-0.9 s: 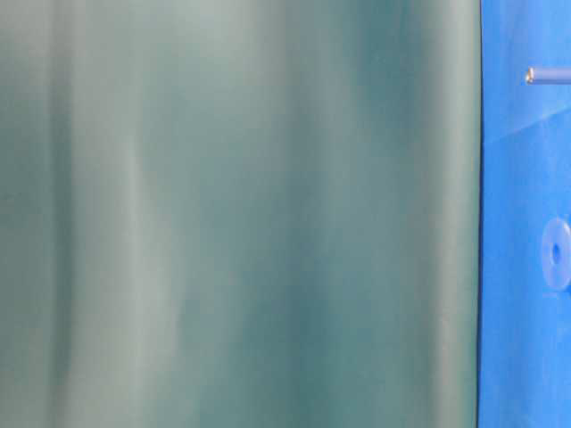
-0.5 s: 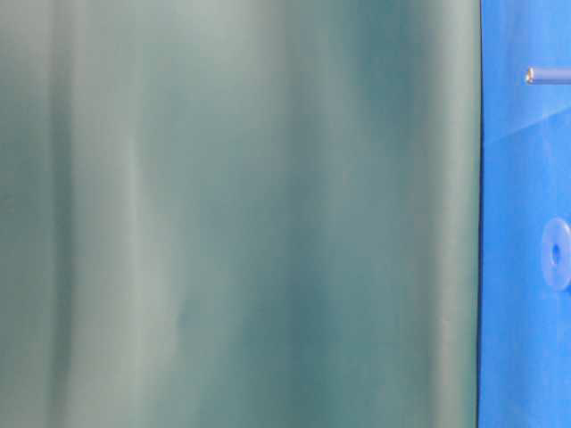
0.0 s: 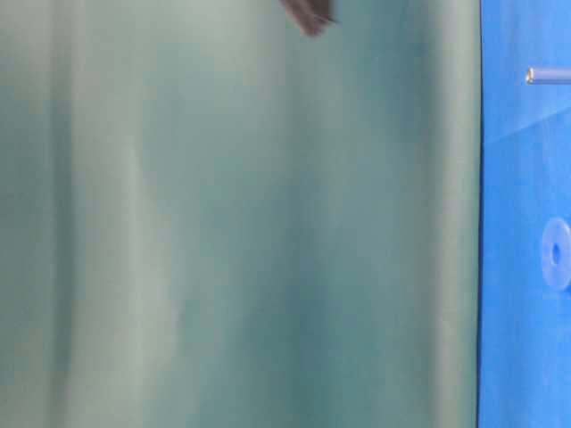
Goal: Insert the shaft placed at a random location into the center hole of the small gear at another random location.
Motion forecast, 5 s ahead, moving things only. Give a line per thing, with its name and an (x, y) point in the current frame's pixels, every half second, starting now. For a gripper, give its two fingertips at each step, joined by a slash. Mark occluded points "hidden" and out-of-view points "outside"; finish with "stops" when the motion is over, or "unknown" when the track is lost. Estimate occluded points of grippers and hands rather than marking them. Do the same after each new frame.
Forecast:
light blue cylindrical shaft: (564, 76) (564, 76) (564, 76) (564, 76) (536, 75) (469, 73) (457, 100) (464, 211) (473, 255) (478, 269) (486, 265)
black robot gripper: (325, 25)/(312, 32) (473, 64)/(445, 62) (546, 89)/(512, 83) (540, 88)/(521, 86) (509, 87)/(499, 87) (442, 85)/(434, 87) (428, 113)/(421, 114) (434, 225)/(428, 226) (443, 270)/(437, 271) (448, 284)/(442, 285) (455, 280)/(449, 281)

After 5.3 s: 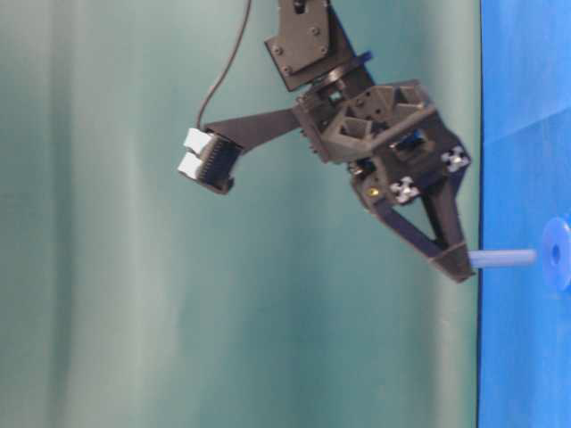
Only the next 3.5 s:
light blue cylindrical shaft: (497, 259) (527, 257) (537, 256) (523, 257) (508, 258) (527, 256) hidden hidden
black robot gripper: (465, 275)/(459, 276) (495, 274)/(489, 275) (505, 272)/(499, 273) (492, 272)/(486, 273) (477, 273)/(471, 274) (506, 271)/(500, 272) (531, 270)/(524, 271) (551, 269)/(544, 270)

